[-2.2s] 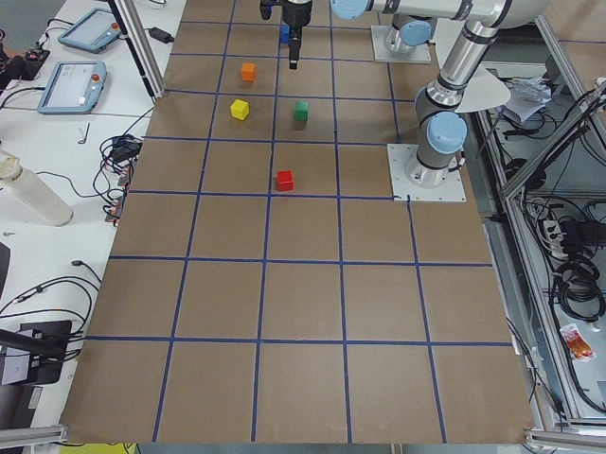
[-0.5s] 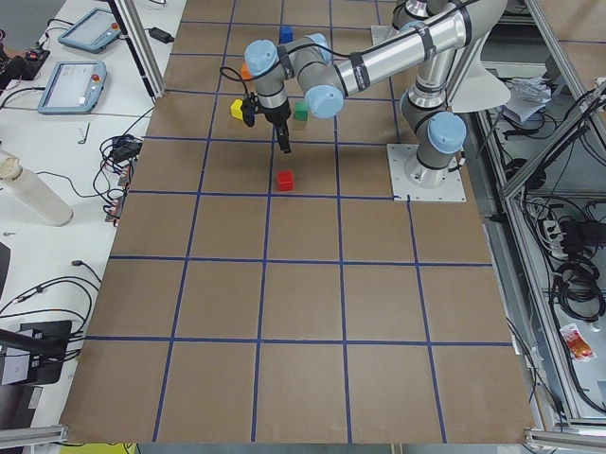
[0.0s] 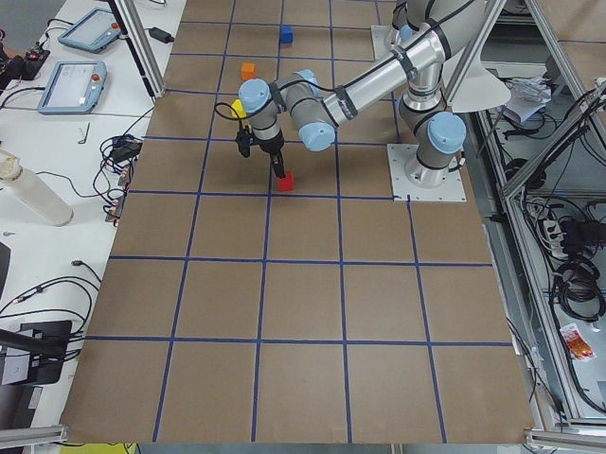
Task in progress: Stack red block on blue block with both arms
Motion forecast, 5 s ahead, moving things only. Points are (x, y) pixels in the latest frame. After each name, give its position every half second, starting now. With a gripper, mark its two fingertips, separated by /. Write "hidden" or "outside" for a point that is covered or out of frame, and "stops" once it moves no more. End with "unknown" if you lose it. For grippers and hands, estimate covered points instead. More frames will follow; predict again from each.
red block: (284, 181) (284, 181) (282, 178) (279, 165) (280, 133) (282, 100) (280, 86) (277, 88) (274, 90) stops
robot's left gripper: (283, 180)/(279, 159) (286, 188)/(282, 168) (288, 187)/(287, 174) (279, 171)/(279, 159) (276, 125)/(279, 114) (283, 91)/(285, 82) (278, 93)/(279, 84) (276, 94)/(278, 84) (276, 86)/(279, 69) (270, 81)/(275, 62) (287, 73)/(291, 52)
robot's right gripper: outside outside outside outside outside outside outside outside (304, 2)/outside (296, 6)/outside (279, 30)/(279, 16)

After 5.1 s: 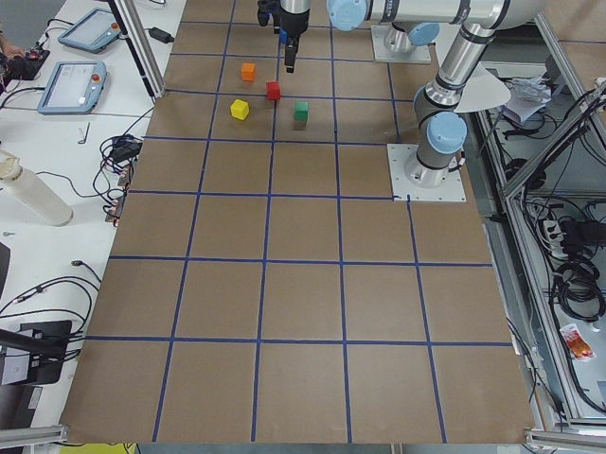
red block: (273, 91) (273, 91) (273, 91) (273, 91) (273, 90) (273, 90) (273, 84) (276, 60) (279, 36) (283, 21) (286, 18)
robot's right gripper: (278, 34)/(277, 20) (271, 61)/(268, 47) (272, 83)/(268, 70) (275, 91)/(271, 78) (277, 95)/(273, 83) (275, 96)/(272, 87) (274, 87)/(272, 79) (274, 52)/(274, 45) (278, 31)/(279, 24) (286, 24)/(284, 17) (288, 25)/(286, 18)

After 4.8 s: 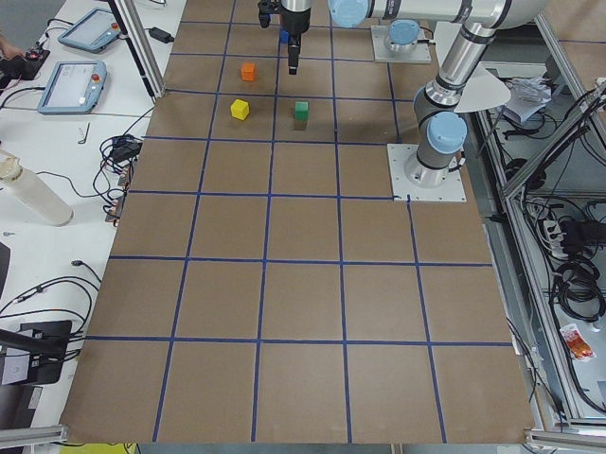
robot's right gripper: (288, 24)/(286, 18) (288, 25)/(286, 19) (288, 26)/(286, 20) (288, 27)/(286, 20) (288, 27)/(286, 20) (288, 26)/(285, 17) (292, 12)/(290, 1) outside (302, 6)/outside outside outside

